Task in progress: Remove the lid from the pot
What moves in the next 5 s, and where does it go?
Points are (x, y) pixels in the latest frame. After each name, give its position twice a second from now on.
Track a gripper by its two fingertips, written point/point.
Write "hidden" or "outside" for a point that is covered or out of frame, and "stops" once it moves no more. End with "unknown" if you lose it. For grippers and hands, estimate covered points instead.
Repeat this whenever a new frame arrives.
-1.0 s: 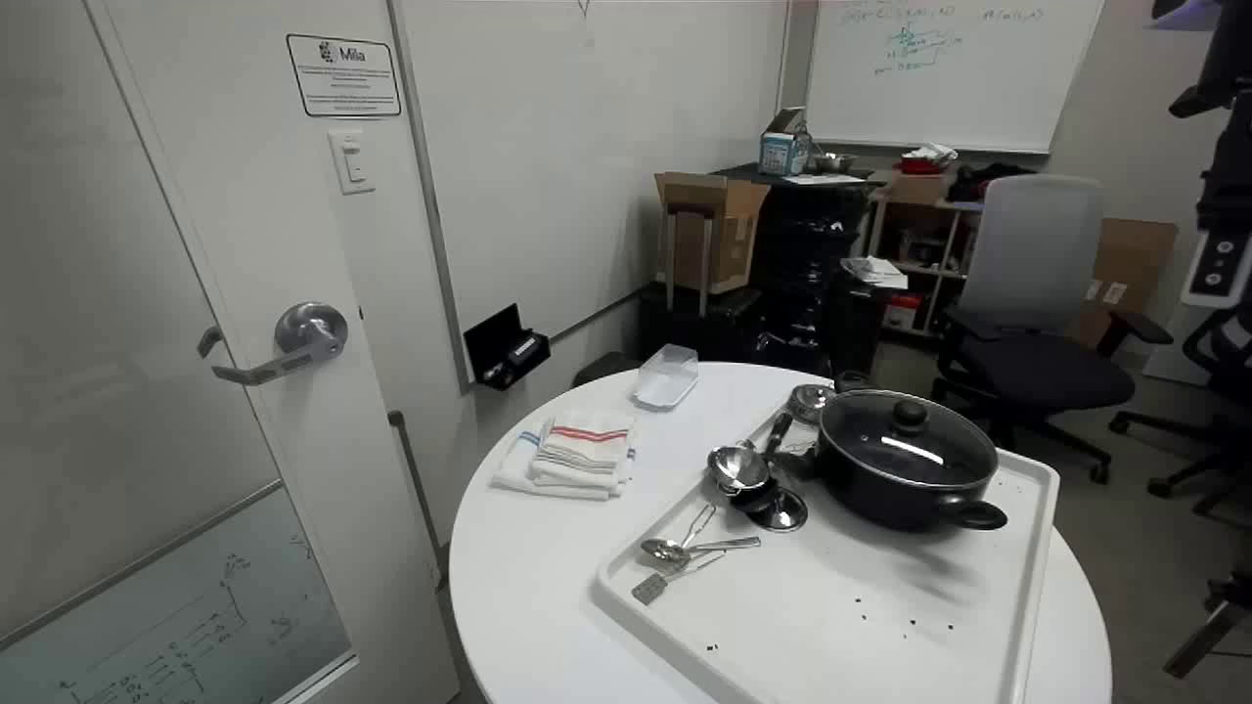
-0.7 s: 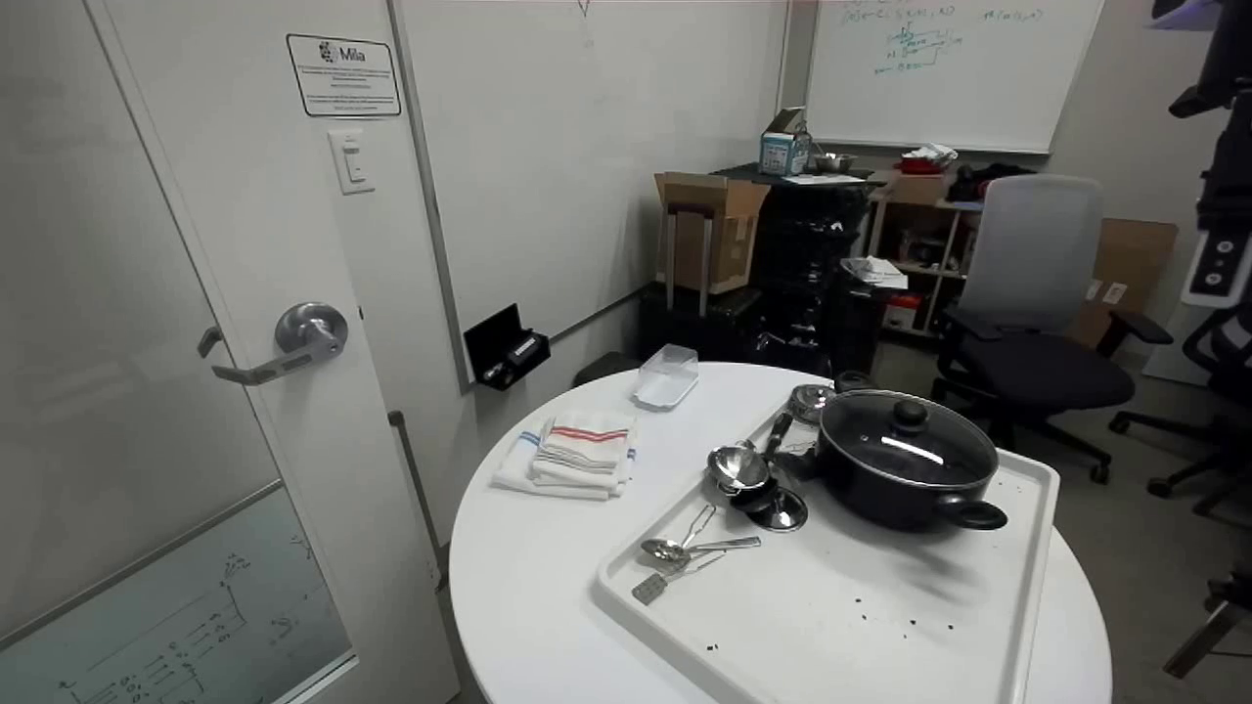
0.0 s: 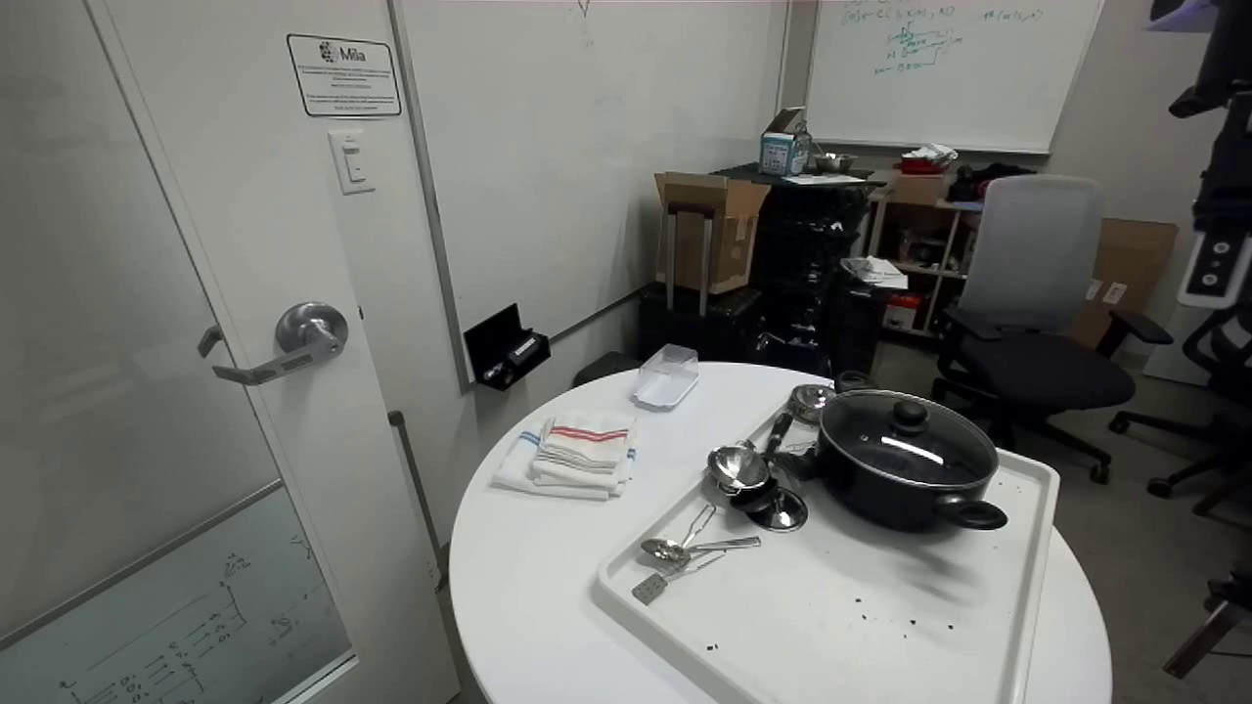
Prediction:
gripper: (1215, 296)/(1194, 303) (1121, 311)/(1071, 316) (999, 322)/(931, 323) (941, 338)/(873, 332) (940, 351)/(873, 344) (952, 372)/(886, 368) (955, 394)/(890, 393) (949, 406)/(886, 404) (940, 412)/(884, 411) (926, 410)/(892, 409) (926, 409)/(893, 409)

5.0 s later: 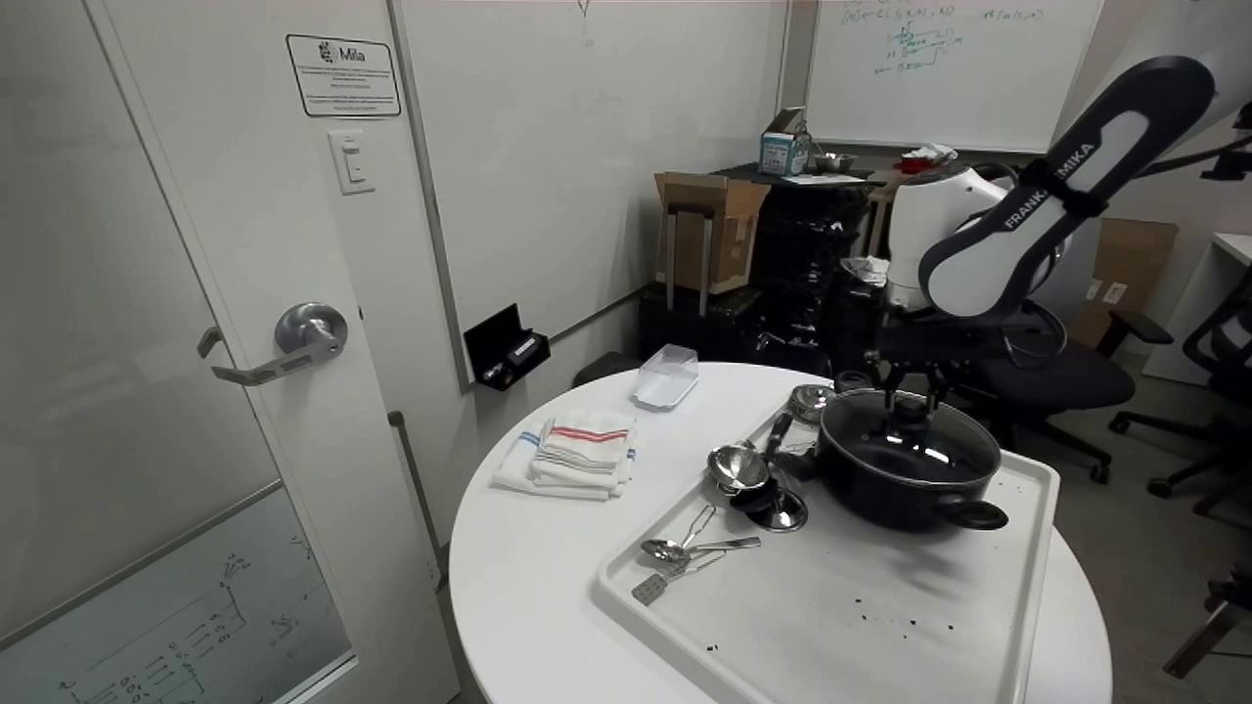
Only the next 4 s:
glass pot lid with black knob: (910, 436) (915, 423) (915, 432) (897, 483) (878, 533) (871, 575) (872, 610) (876, 631) (885, 636)
gripper: (926, 409)/(893, 409) (932, 394)/(898, 394) (929, 398)/(894, 400) (909, 432)/(875, 440) (883, 480)/(850, 494) (871, 534)/(840, 553) (875, 568)/(847, 588) (880, 581)/(854, 600) (889, 588)/(864, 607)

